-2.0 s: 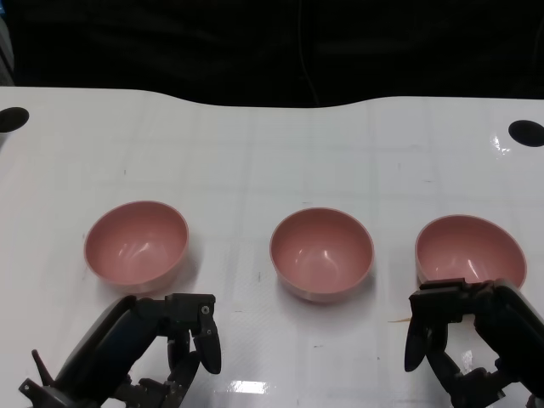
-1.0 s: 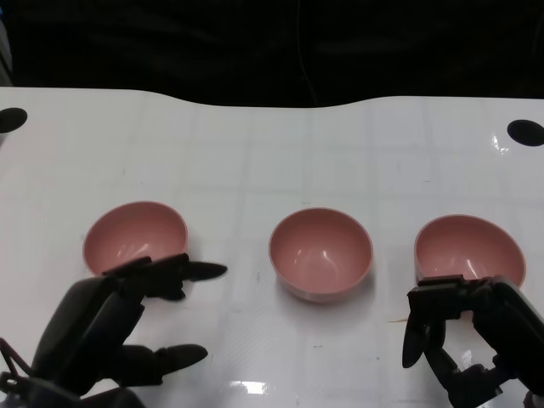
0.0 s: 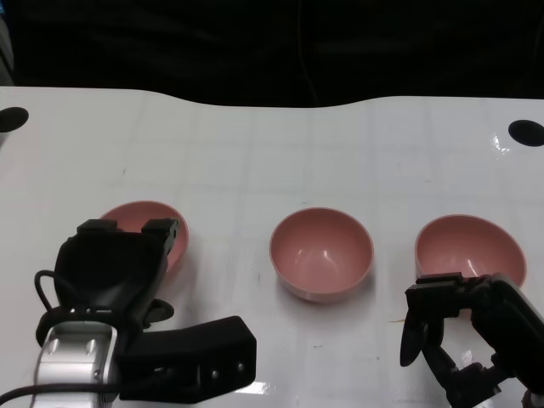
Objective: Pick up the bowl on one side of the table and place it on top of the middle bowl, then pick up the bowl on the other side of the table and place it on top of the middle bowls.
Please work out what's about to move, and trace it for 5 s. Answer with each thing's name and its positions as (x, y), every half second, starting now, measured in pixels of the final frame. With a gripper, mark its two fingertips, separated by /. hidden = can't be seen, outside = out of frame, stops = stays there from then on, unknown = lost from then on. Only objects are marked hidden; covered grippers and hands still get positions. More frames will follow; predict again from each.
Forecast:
pink bowl: (136, 247) (133, 247) (140, 235) (183, 208) (250, 175) (299, 205) (315, 219) (325, 242) (326, 249) stops
left gripper: (173, 310)/(172, 241) (161, 307)/(164, 257) (165, 290)/(171, 248) (202, 265)/(205, 227) (260, 239)/(257, 207) (296, 264)/(302, 232) (307, 274)/(322, 240) (313, 292)/(349, 238) (311, 305)/(355, 208) (275, 314)/(305, 185) (240, 331)/(264, 242)

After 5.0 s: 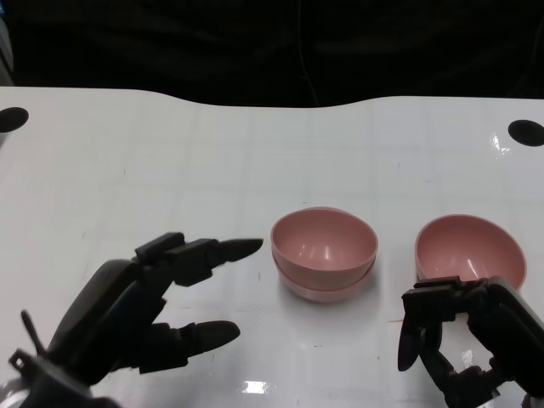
pink bowl: (470, 263) (470, 263) (470, 263) (470, 263) (471, 262) (476, 257) (470, 226) (417, 176) (350, 194) (333, 209) (328, 225)
left gripper: (240, 331)/(264, 242) (190, 321)/(234, 341) (189, 322)/(228, 343) (187, 323)/(222, 344) (187, 323)/(217, 345) (190, 321)/(219, 343) stops
right gripper: (422, 349)/(401, 371) (426, 342)/(405, 362) (440, 335)/(414, 320) (454, 329)/(423, 277) (467, 322)/(433, 246) (471, 308)/(440, 255) (451, 279)/(434, 234) (405, 237)/(394, 204) (359, 253)/(348, 223) (351, 269)/(330, 231) (354, 286)/(320, 236)

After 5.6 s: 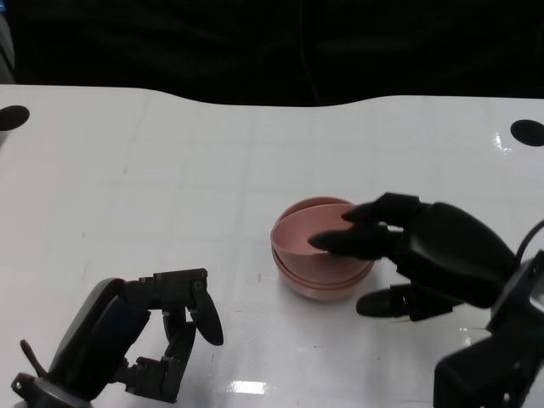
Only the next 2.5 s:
right gripper: (357, 306)/(309, 241) (364, 320)/(316, 249) (371, 334)/(324, 256) (400, 343)/(357, 300) (431, 340)/(402, 361) (430, 333)/(411, 357)

